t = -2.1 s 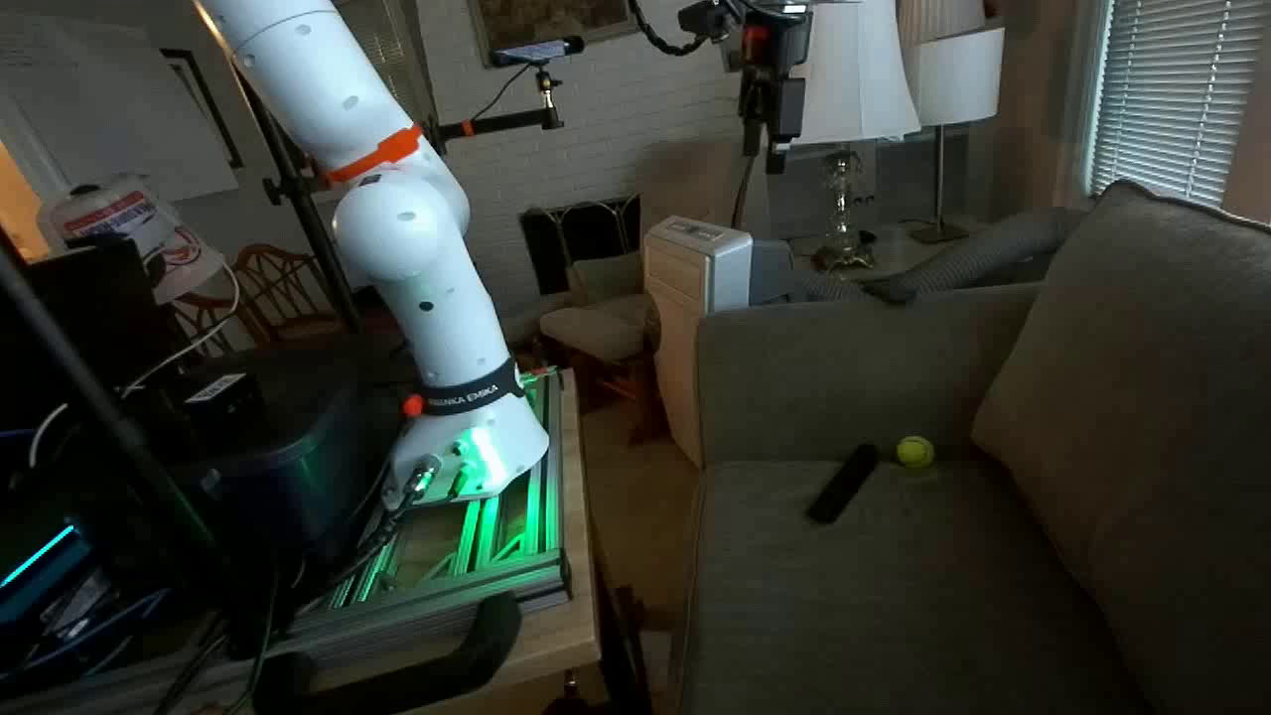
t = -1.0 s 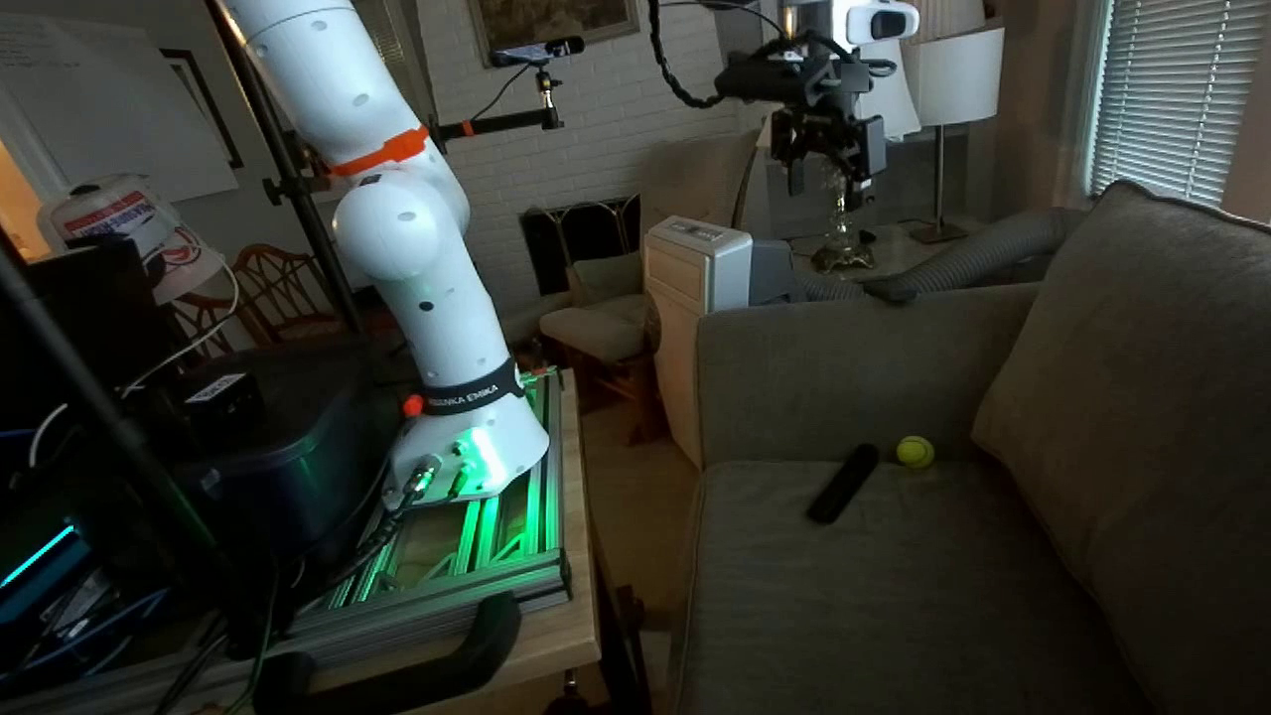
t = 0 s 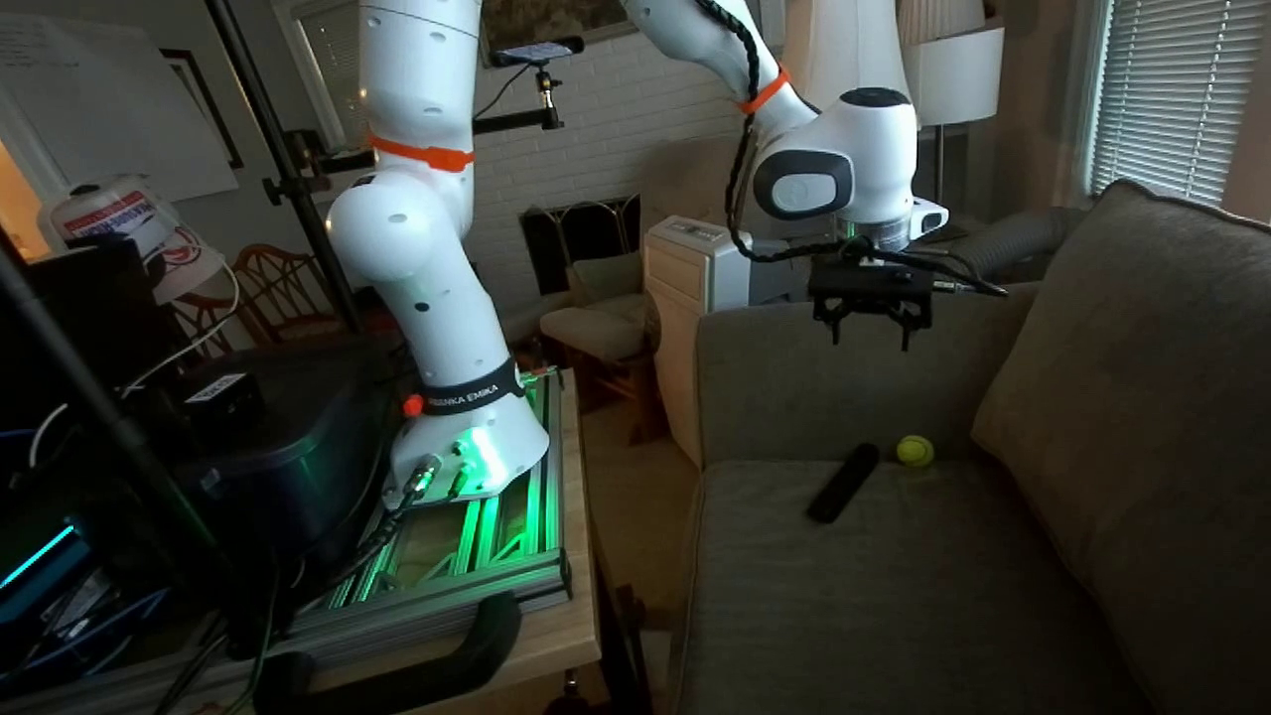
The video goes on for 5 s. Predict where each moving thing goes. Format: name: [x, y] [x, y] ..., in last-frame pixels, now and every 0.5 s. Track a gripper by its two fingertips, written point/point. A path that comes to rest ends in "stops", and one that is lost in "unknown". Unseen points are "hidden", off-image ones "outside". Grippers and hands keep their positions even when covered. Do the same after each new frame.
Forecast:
gripper: [901, 347]/[838, 342] [906, 338]/[842, 334] [920, 344]/[859, 347] [925, 400]/[871, 408] [936, 422]/[887, 433] [943, 416]/[895, 428] [937, 441]/[887, 449] [925, 465]/[874, 467] [945, 468]/[894, 471] [946, 443]/[896, 447] [933, 438]/[885, 440]

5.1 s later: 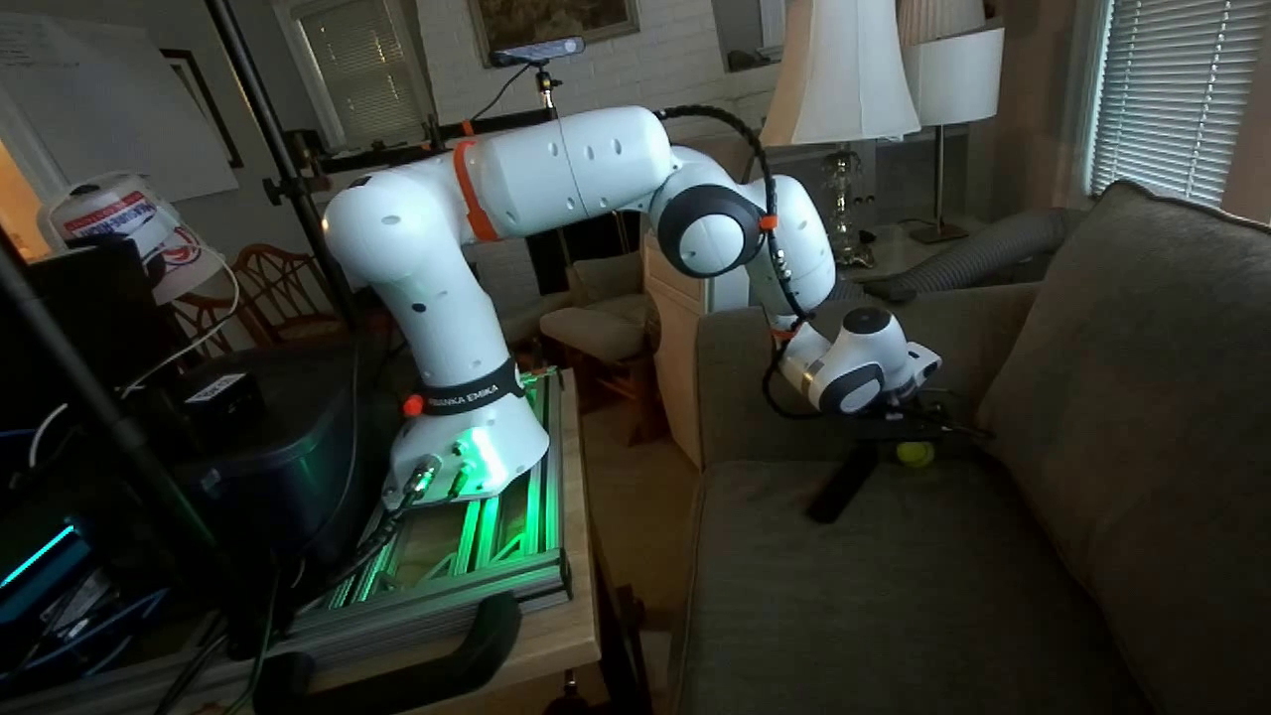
gripper: [933, 439]/[884, 440] [931, 451]/[881, 452] [938, 447]/[889, 452] [931, 440]/[898, 445] [909, 442]/[905, 442] [869, 425]/[869, 425] [877, 400]/[876, 400] [899, 419]/[899, 419] [916, 451]/[916, 451] [939, 462]/[939, 462] [960, 432]/[959, 432]

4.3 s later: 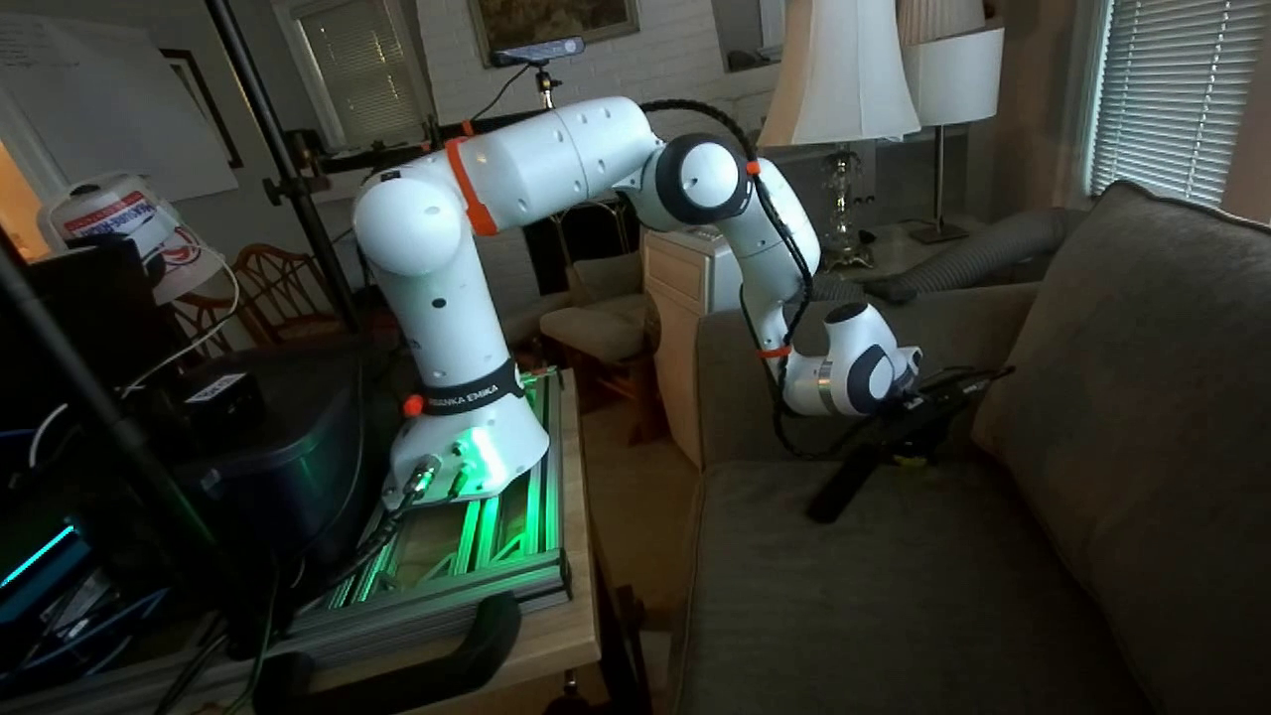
gripper: [932, 461]/[932, 461] [957, 439]/[957, 439] [943, 436]/[942, 436] [905, 436]/[905, 436] [874, 417]/[874, 417] [883, 406]/[883, 406] [901, 449]/[901, 449] [922, 466]/[922, 466] [945, 463]/[945, 463] [947, 443]/[946, 444] [916, 442]/[915, 442]

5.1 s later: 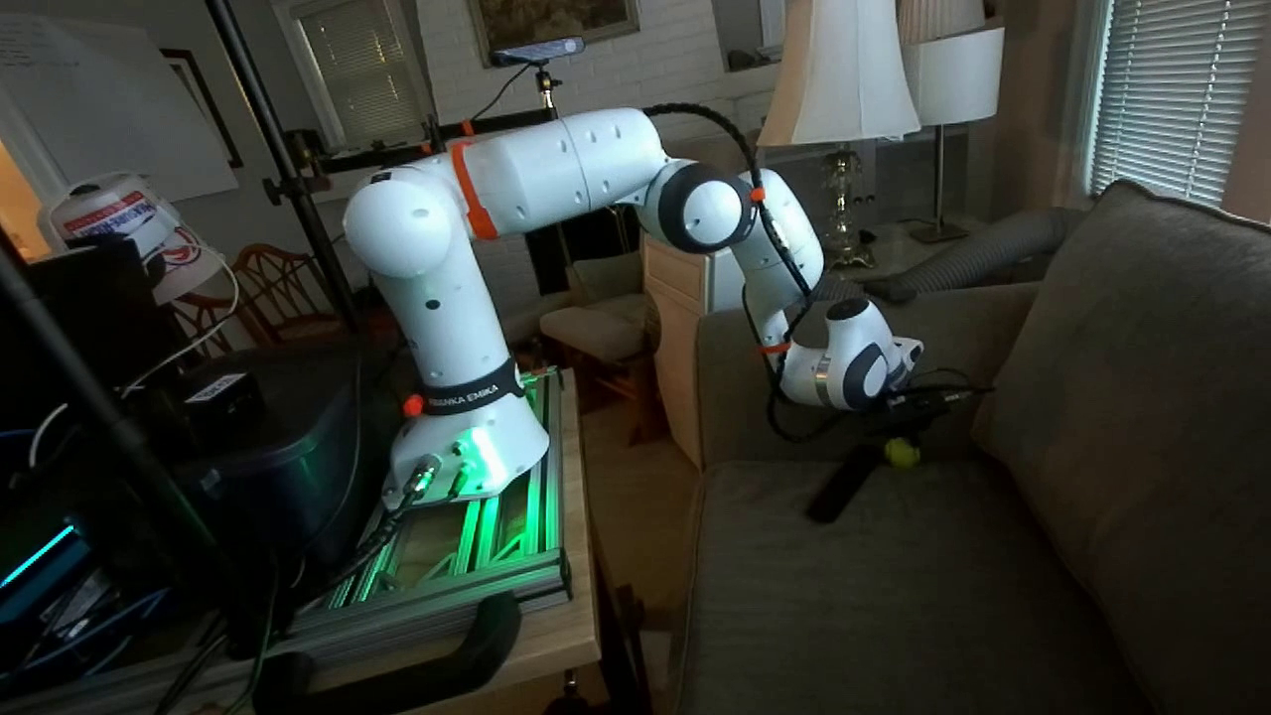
gripper: [915, 442]/[914, 442] [894, 407]/[894, 407] [859, 378]/[859, 378] [851, 427]/[851, 427] [858, 429]/[857, 429] [888, 450]/[887, 450] [908, 450]/[902, 452] [930, 435]/[894, 440] [925, 422]/[877, 423] [902, 442]/[855, 438] [915, 455]/[866, 456]

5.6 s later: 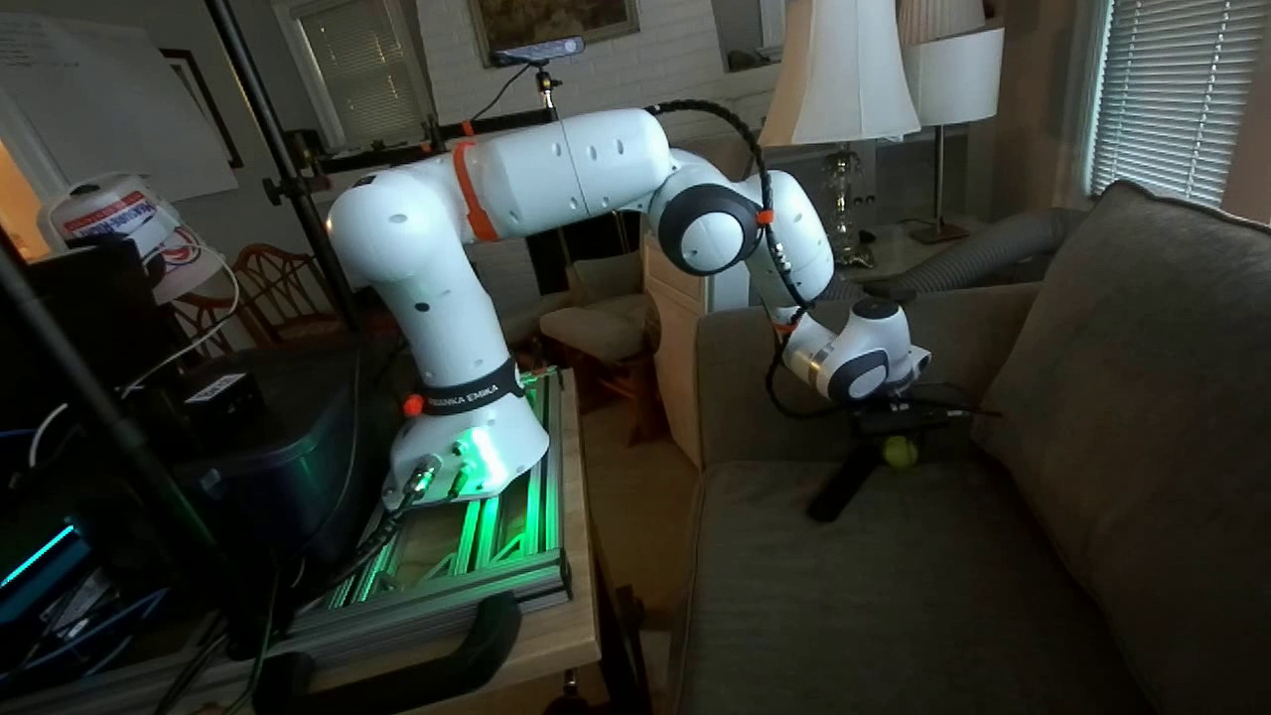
yellow tennis ball: [900, 453] [900, 453] [900, 453] [904, 448] [918, 432] [937, 431] [937, 450] stops
gripper: [919, 440]/[873, 446] [921, 439]/[875, 448] [913, 445]/[882, 452] [912, 445]/[883, 452] [926, 408]/[897, 417] [960, 336]/[929, 349] [959, 330]/[926, 343] [947, 397]/[914, 407] [964, 426]/[917, 443] [977, 434]/[927, 449] [962, 428]/[913, 438]

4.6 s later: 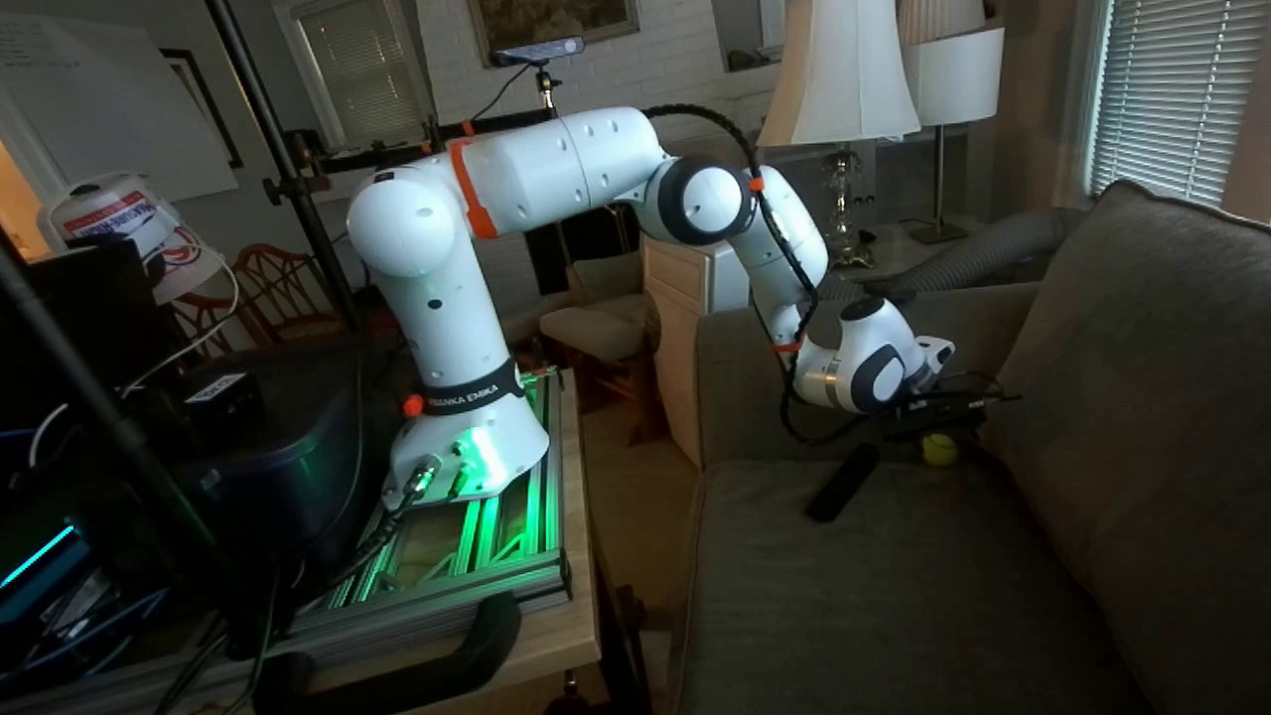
gripper: [973, 436]/[923, 449] [961, 427]/[912, 436] [956, 426]/[908, 434] [944, 428]/[897, 431] [935, 444]/[887, 442] [923, 450]/[875, 441] [881, 413]/[836, 402] [913, 399]/[860, 397] [924, 408]/[875, 423] [952, 410]/[912, 439] [940, 446]/[899, 471]

